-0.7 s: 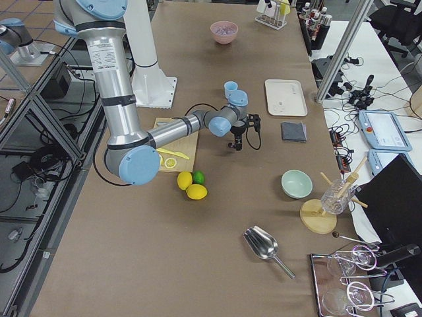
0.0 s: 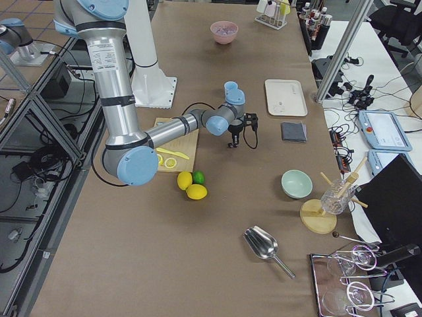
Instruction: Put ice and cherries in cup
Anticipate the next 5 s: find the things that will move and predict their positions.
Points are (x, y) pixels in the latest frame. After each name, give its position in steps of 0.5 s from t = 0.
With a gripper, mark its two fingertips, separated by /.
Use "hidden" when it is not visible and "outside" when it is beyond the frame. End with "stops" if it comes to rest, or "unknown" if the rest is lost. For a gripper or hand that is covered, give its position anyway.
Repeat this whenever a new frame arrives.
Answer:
small dark cherry: (231, 145) (235, 128) (238, 112) (233, 90) (231, 84) (230, 79) (231, 84) (231, 87) (231, 88) (231, 88) hidden
robot's left gripper: (270, 0)/(270, 8) (270, 0)/(269, 8) (269, 0)/(269, 8) outside/(262, 1) outside outside stops
robot's right gripper: (235, 143)/(236, 146) (237, 138)/(237, 138) (243, 109)/(243, 110) (236, 87)/(236, 87) (230, 77)/(230, 77) (233, 77)/(233, 77) (235, 80)/(235, 80) (233, 82)/(234, 86) (231, 78)/(235, 89) (247, 102)/(251, 116) (252, 151)/(256, 170)

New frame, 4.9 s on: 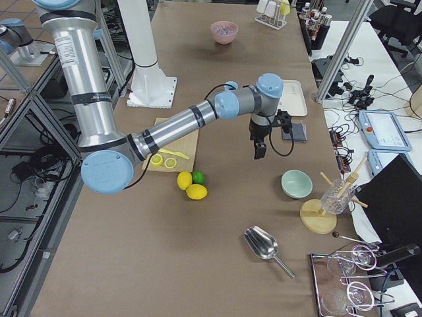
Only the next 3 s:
robot's right gripper: (252, 141)/(257, 158) (241, 179)/(244, 200) (231, 191)/(232, 214) (225, 197)/(225, 220) stops

